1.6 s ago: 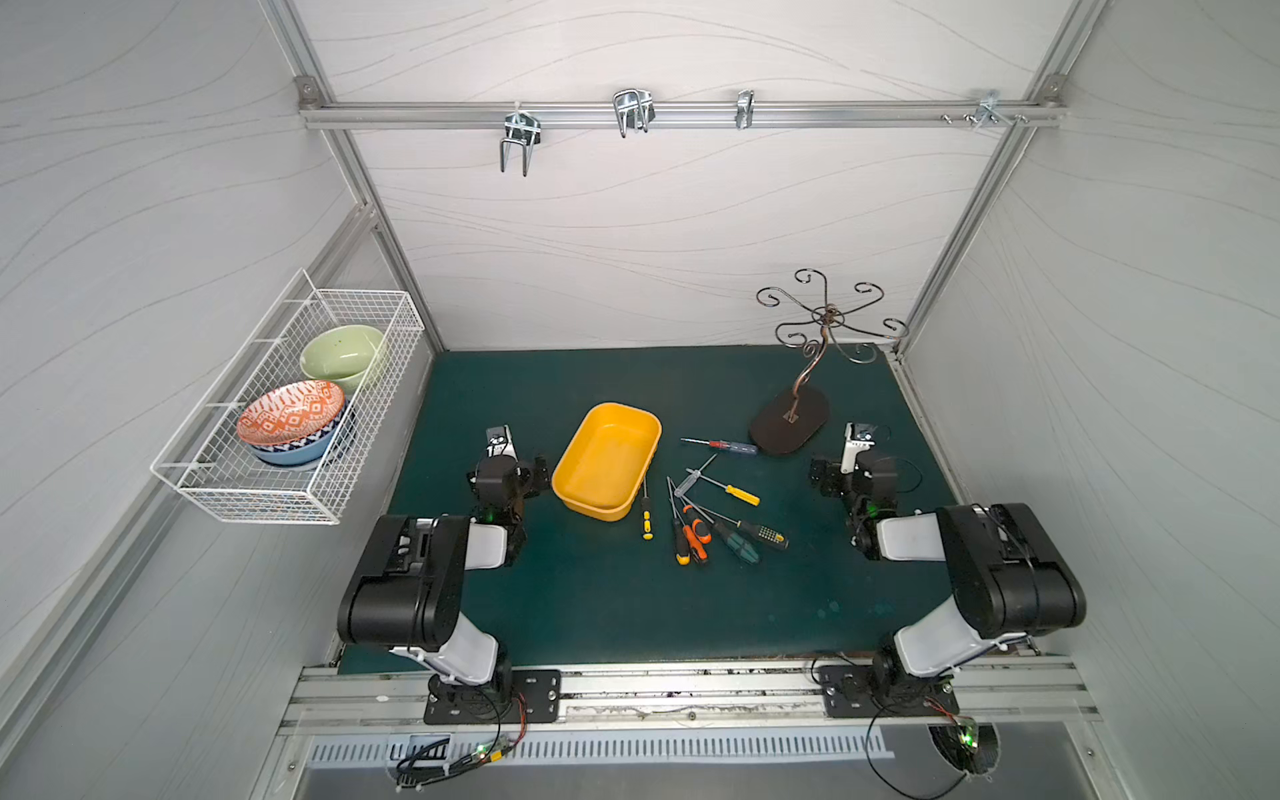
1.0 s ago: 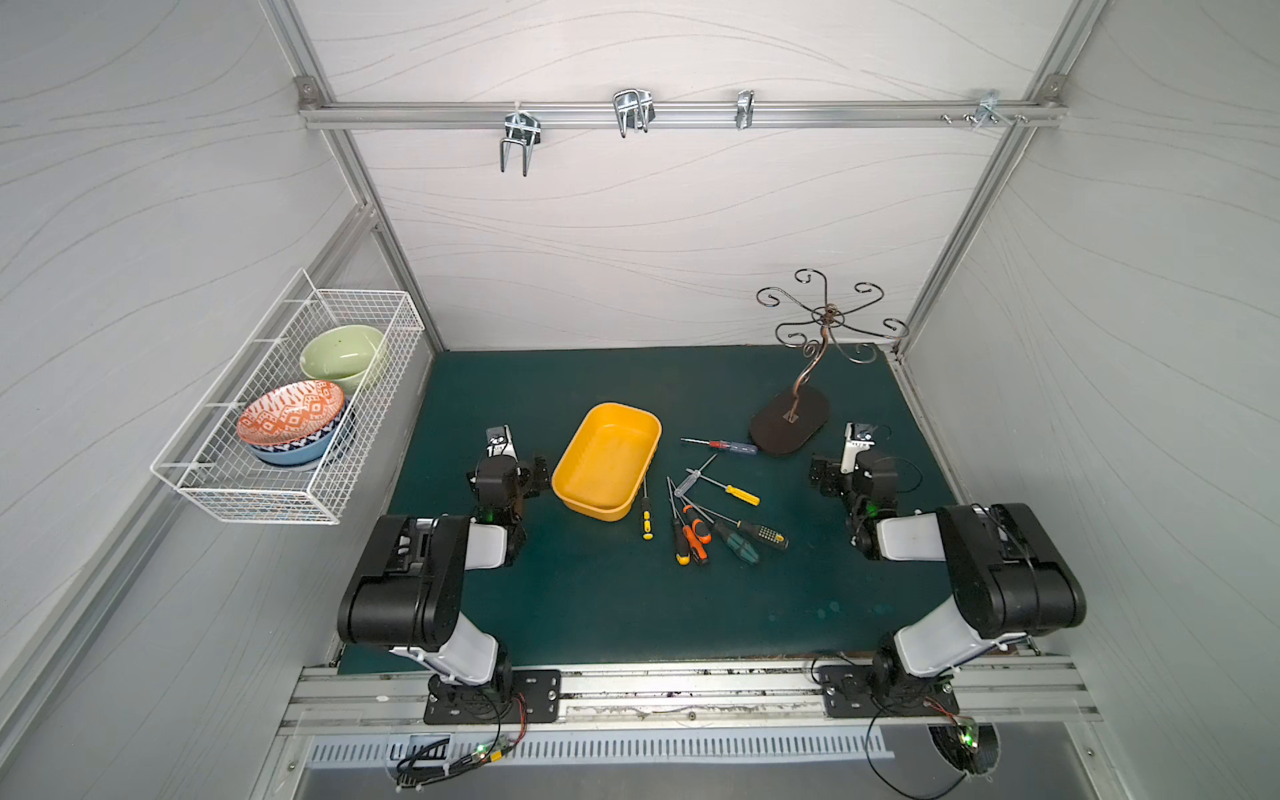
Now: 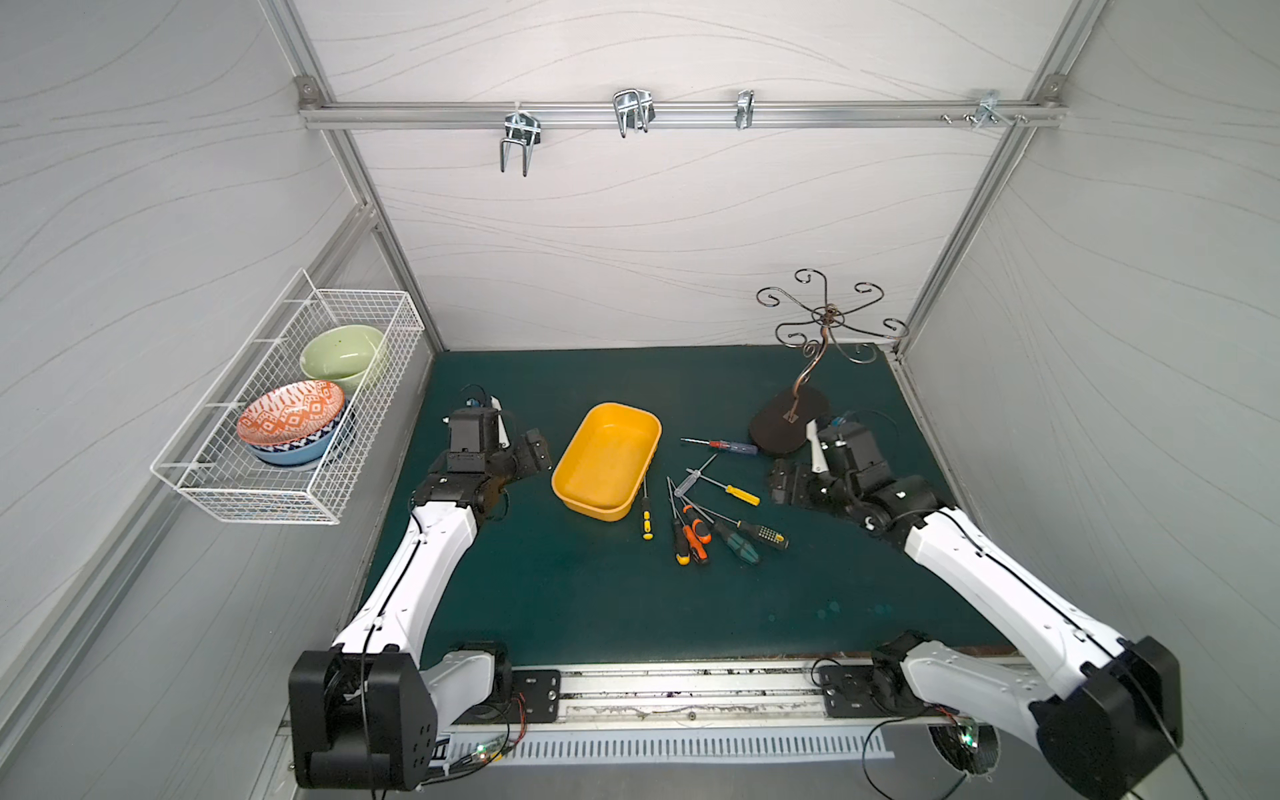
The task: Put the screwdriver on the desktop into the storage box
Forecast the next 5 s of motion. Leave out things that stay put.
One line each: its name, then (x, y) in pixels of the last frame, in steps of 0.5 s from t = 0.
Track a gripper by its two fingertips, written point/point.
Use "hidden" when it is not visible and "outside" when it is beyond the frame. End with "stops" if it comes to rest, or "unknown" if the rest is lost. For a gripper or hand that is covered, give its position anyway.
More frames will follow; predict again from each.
yellow storage box: (606, 460) (606, 460) (606, 460) (605, 455) (597, 457) (584, 467) (574, 490) stops
left gripper: (534, 438)/(548, 464) (548, 444)/(562, 459) (562, 450)/(576, 454) (568, 452)/(581, 452) (560, 463)/(573, 463) (546, 484)/(560, 483) (532, 507)/(548, 505) (519, 504)/(535, 500) (512, 512)/(526, 508) (517, 518)/(531, 514) (524, 520)/(540, 514)
right gripper: (772, 494)/(780, 468) (756, 512)/(769, 499) (740, 529)/(758, 530) (739, 536)/(759, 543) (740, 536)/(760, 543) (728, 538)/(749, 543) (661, 547)/(688, 545) (632, 537)/(663, 535) (630, 532)/(659, 530) (636, 526)/(659, 524) (646, 519)/(662, 519)

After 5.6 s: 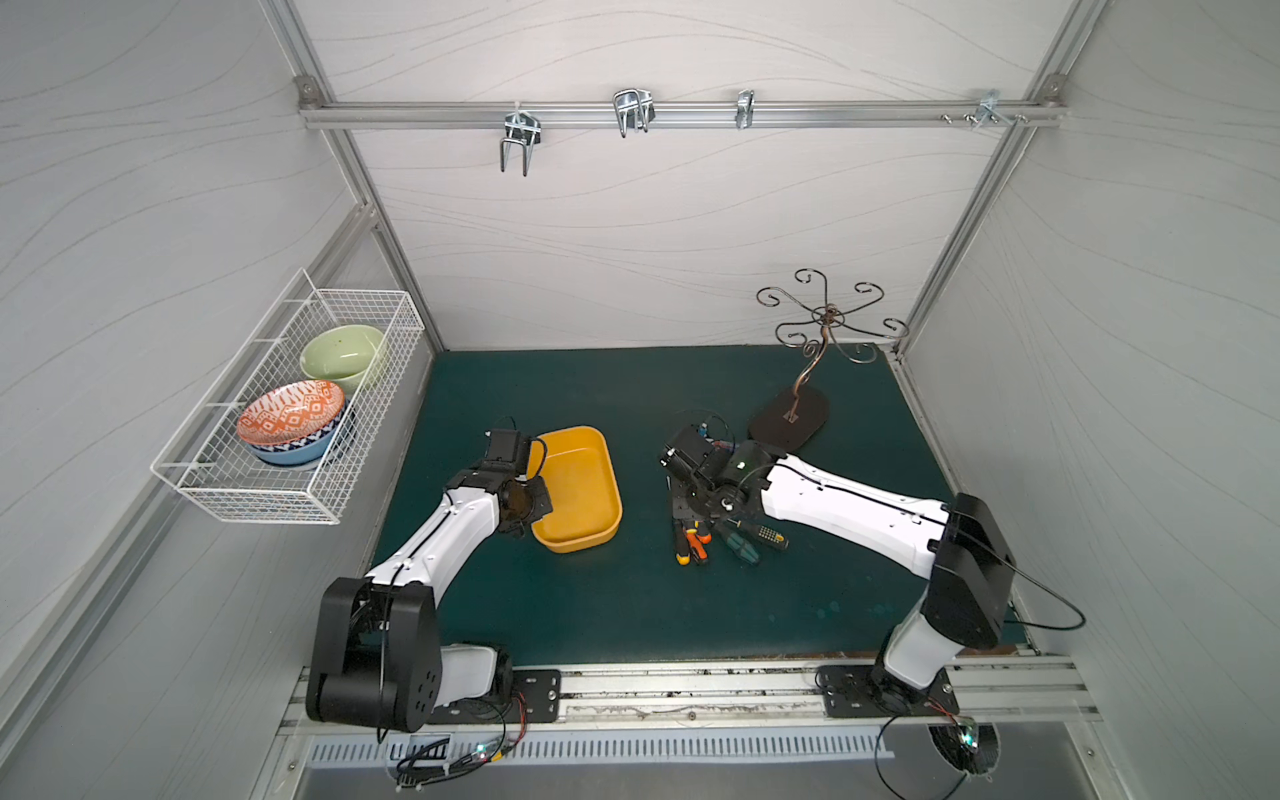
yellow storage box: (574, 488) (604, 495) (619, 500) (618, 500) stops
left gripper: (534, 518)/(548, 512) (563, 523)/(577, 519) (559, 526)/(574, 519) (537, 535)/(553, 525) (540, 542)/(556, 533) (554, 540)/(568, 532) stops
right gripper: (678, 520)/(692, 520) (680, 523)/(694, 523) (642, 523)/(656, 523) (602, 526)/(621, 525) (613, 517)/(637, 517) (646, 499)/(670, 503) (659, 523)/(683, 525) (669, 542)/(693, 542) (664, 542)/(687, 542) stops

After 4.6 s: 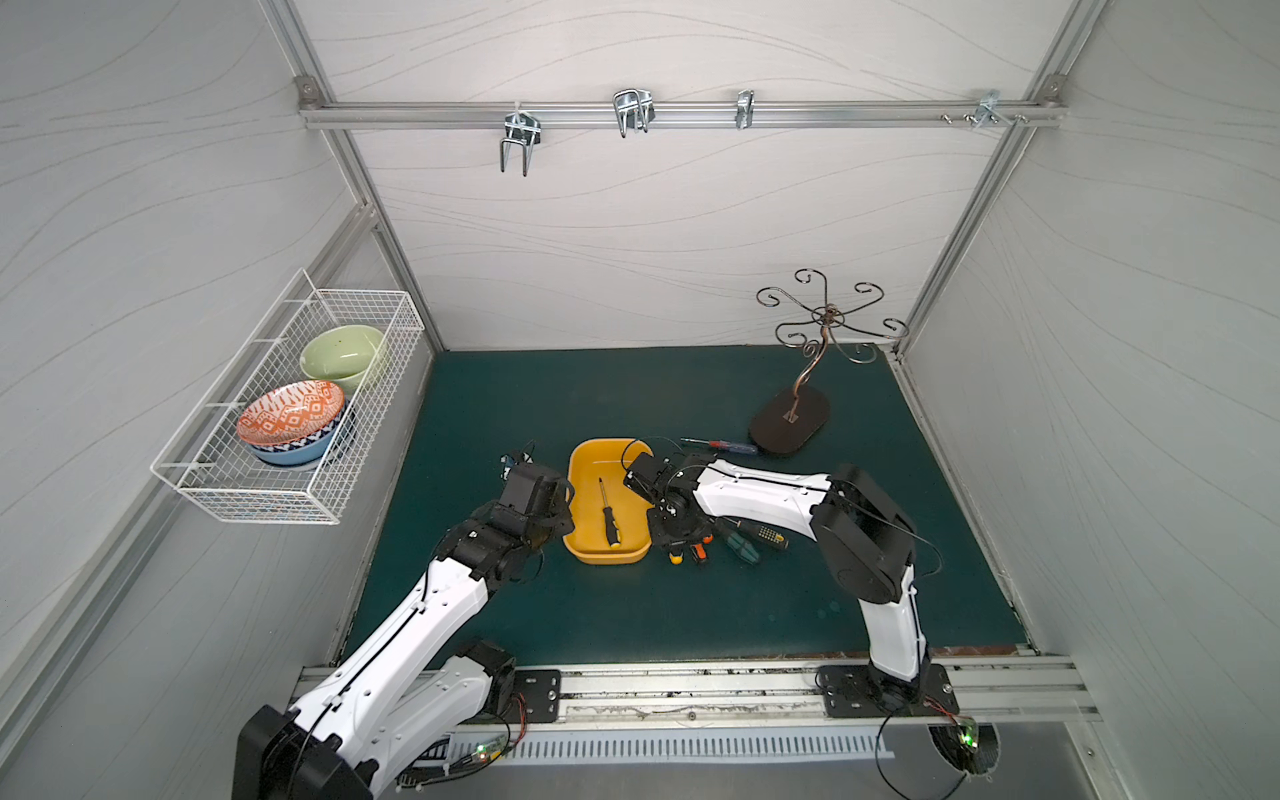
black screwdriver with yellow cap: (672, 530) (674, 530) hidden (598, 512) (591, 508) (580, 514) stops
left gripper: (558, 536)/(572, 528) (558, 536)/(572, 528) (558, 536)/(572, 528) (546, 541)/(560, 532) (542, 546)/(556, 534) (546, 548)/(562, 534) (603, 554)/(624, 537) (655, 562)/(682, 544) (684, 576)/(713, 559) (682, 577)/(707, 566) (678, 570)/(697, 562)
right gripper: (662, 544)/(680, 542) (666, 546)/(680, 544) (675, 536)/(689, 535) (619, 533)/(633, 534) (585, 524)/(600, 526) (576, 522)/(602, 526) (697, 514)/(716, 523) (790, 510)/(804, 523) (805, 518)/(819, 532) stops

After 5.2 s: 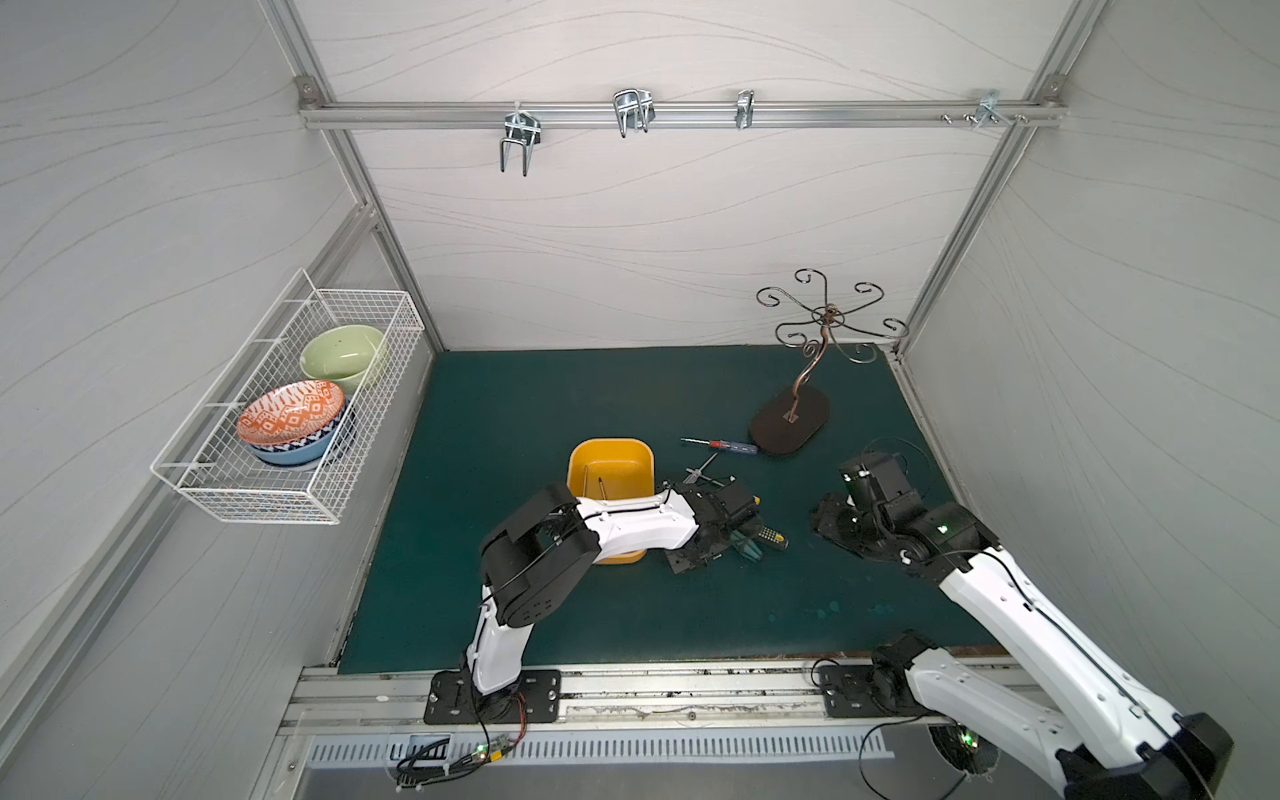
clear-handled screwdriver: (694, 476) (694, 476) (693, 475) (692, 474) (692, 474) (689, 471) (674, 458) hidden hidden (672, 438) (672, 436)
left gripper: (678, 568)/(694, 562) (672, 566)/(688, 562) (632, 546)/(648, 541) (624, 544)/(641, 538) (622, 546)/(646, 536) (580, 512)/(604, 500) (555, 523)/(575, 509) (548, 526)/(568, 512) stops
right gripper: (814, 522)/(828, 536) (814, 522)/(828, 536) (807, 519)/(821, 533) (799, 514)/(813, 528) (788, 508)/(804, 522) (717, 512)/(740, 520) (678, 528)/(704, 527) (680, 530)/(706, 524) (679, 528)/(701, 522) (684, 528)/(700, 522) (689, 536)/(705, 530)

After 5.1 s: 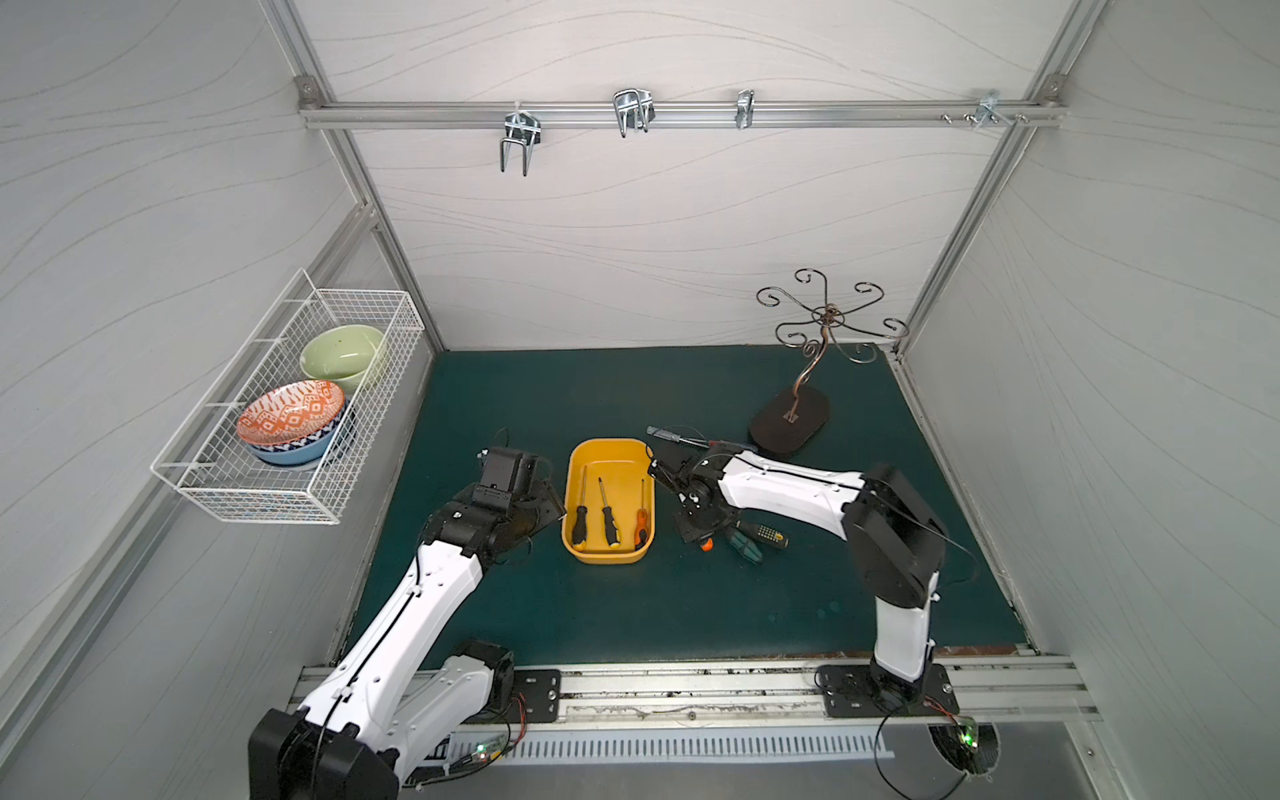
thick orange-and-black screwdriver: (698, 526) (642, 534) (626, 518) stops
left gripper: (542, 524)/(562, 510) (544, 526)/(564, 512) (536, 536)/(556, 522) (537, 525)/(557, 511) (598, 459)/(619, 438) (637, 425)/(661, 410) (649, 434)/(668, 424) (652, 443)/(665, 433) (654, 447)/(664, 437) (664, 452)/(672, 442) (670, 449)/(676, 440)
right gripper: (690, 538)/(706, 532) (636, 548)/(652, 546) (616, 532)/(632, 530) (619, 523)/(646, 520) (725, 507)/(745, 517) (778, 503)/(793, 519) (791, 503)/(805, 519) (794, 504)/(808, 520) (796, 505)/(810, 521) (803, 507)/(817, 524) (812, 508)/(824, 528)

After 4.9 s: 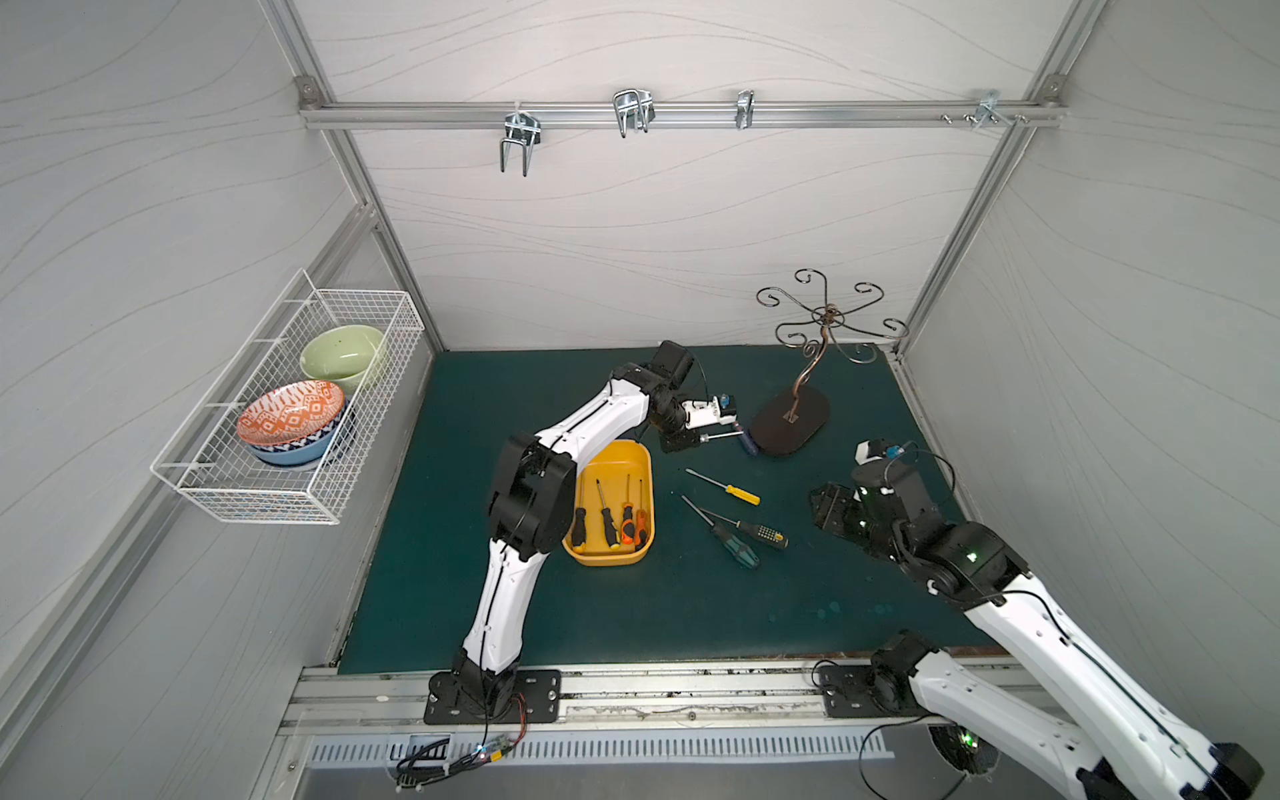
clear-handled screwdriver: (704, 438) (674, 424) (592, 512) stops
left gripper: (676, 448)/(682, 438) (649, 457)/(658, 450) (584, 532)/(598, 532) (582, 532)/(596, 532) (575, 526)/(601, 522) (566, 505)/(591, 494) (552, 511)/(574, 497) stops
right gripper: (812, 508)/(824, 528) (811, 508)/(824, 528) (802, 510)/(816, 526) (798, 510)/(812, 526) (787, 500)/(802, 516) (759, 475)/(780, 485) (728, 453)/(755, 454) (722, 445)/(749, 438) (720, 440)/(742, 430) (722, 444)/(738, 436) (716, 448)/(731, 443)

